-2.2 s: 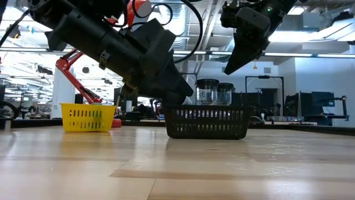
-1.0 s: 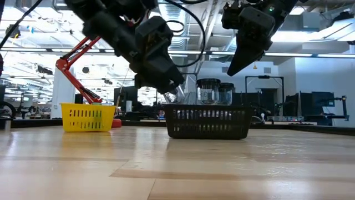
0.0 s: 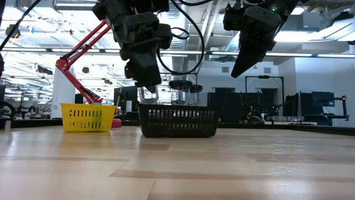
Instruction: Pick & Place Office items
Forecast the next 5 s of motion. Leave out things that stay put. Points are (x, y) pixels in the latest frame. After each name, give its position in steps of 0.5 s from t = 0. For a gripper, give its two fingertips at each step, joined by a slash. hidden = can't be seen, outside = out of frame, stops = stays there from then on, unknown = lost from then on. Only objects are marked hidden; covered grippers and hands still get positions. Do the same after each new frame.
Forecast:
clear jar with black lid: (193, 97) (186, 97) stops
coiled black cable: hidden (202, 128) (202, 128) (202, 128) (202, 128) (202, 128) (202, 128) (202, 128) (201, 127) (200, 126) (203, 113)
robot's left gripper: (154, 94)/(157, 86) (153, 95)/(158, 87) (158, 94)/(164, 86) (163, 72)/(168, 61) (157, 30)/(160, 19) (156, 26)/(158, 15) stops
robot's right gripper: (233, 77)/(233, 77) (233, 77)/(233, 77) (233, 77)/(233, 77) (232, 77)/(232, 77) (228, 86)/(228, 86) (220, 115)/(222, 113) (213, 115)/(212, 113) (204, 121)/(203, 118) (203, 126)/(203, 122) (206, 126)/(206, 125) (208, 115)/(208, 114)

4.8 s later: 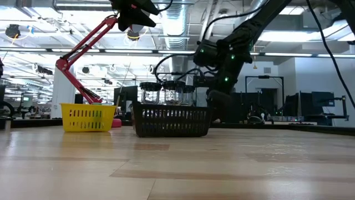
coiled black cable: (200, 126) (209, 93) (200, 64) (191, 36) (183, 7) (179, 17) (178, 15) (180, 18) (181, 23) (182, 30) (181, 40)
robot's left gripper: (156, 26)/(158, 15) (156, 27)/(158, 16) (154, 45)/(157, 36) (170, 25)/(171, 17) (181, 27)/(182, 17) (182, 21)/(184, 10) (183, 19)/(183, 13) (183, 19)/(183, 16) (183, 20)/(183, 17) (182, 24)/(183, 21) (181, 32)/(181, 30)
robot's right gripper: (205, 124)/(205, 124) (212, 87)/(212, 86) (218, 40)/(218, 41) outside/(212, 1) outside (181, 3)/(180, 7) (182, 1)/(181, 6) (185, 11)/(184, 16) (191, 35)/(192, 38) (182, 42)/(183, 44) (182, 41)/(183, 47)

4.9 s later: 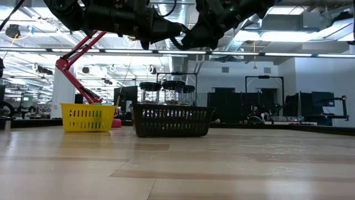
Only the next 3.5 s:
coiled black cable: (181, 38) (178, 51) (151, 72) (123, 93) (101, 109) stops
robot's left gripper: (181, 32)/(181, 29) (177, 44)/(178, 42) (134, 54)/(135, 52) (104, 83)/(105, 83) (103, 87)/(106, 86) (97, 40)/(97, 39) (91, 26)/(91, 26) (96, 34)/(96, 34)
robot's right gripper: (182, 42)/(183, 46) (201, 27)/(201, 37) (247, 45)/(246, 52) (225, 68)/(226, 71) (225, 63)/(226, 67) (236, 33)/(236, 35) (257, 29)/(257, 30) (274, 45)/(274, 45)

